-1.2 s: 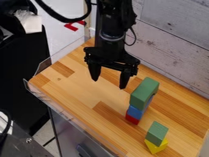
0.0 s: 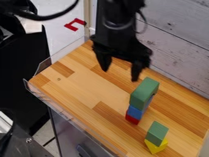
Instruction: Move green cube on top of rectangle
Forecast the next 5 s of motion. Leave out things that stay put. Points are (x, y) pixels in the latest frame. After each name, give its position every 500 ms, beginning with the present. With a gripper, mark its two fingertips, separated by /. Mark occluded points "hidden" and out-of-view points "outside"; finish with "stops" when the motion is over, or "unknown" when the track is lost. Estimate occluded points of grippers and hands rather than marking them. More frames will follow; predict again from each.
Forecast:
green cube: (157, 133) (157, 133) (157, 133) (157, 133) (157, 133) (157, 133) (158, 134) (161, 136) (163, 116) (161, 92) (155, 78)
black robot gripper: (105, 70)/(134, 81) (123, 84)/(151, 97) (135, 94)/(164, 110) (141, 99)/(171, 119) (146, 111)/(175, 131) (144, 121)/(172, 140) (145, 128)/(171, 146) (149, 136)/(170, 150) (151, 116)/(173, 128) (148, 92)/(170, 104) (143, 79)/(165, 90)

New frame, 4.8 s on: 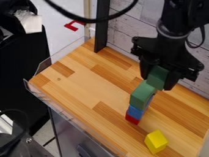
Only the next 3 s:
green cube: (157, 78) (152, 79) (144, 75) (142, 74) (144, 77) (145, 87) (145, 88)
black robot gripper: (145, 79)/(167, 90) (140, 80)/(161, 90) (132, 77)/(153, 86) (130, 77)/(150, 85) (133, 80)/(153, 89) (134, 89)/(154, 99) (132, 91)/(154, 102)

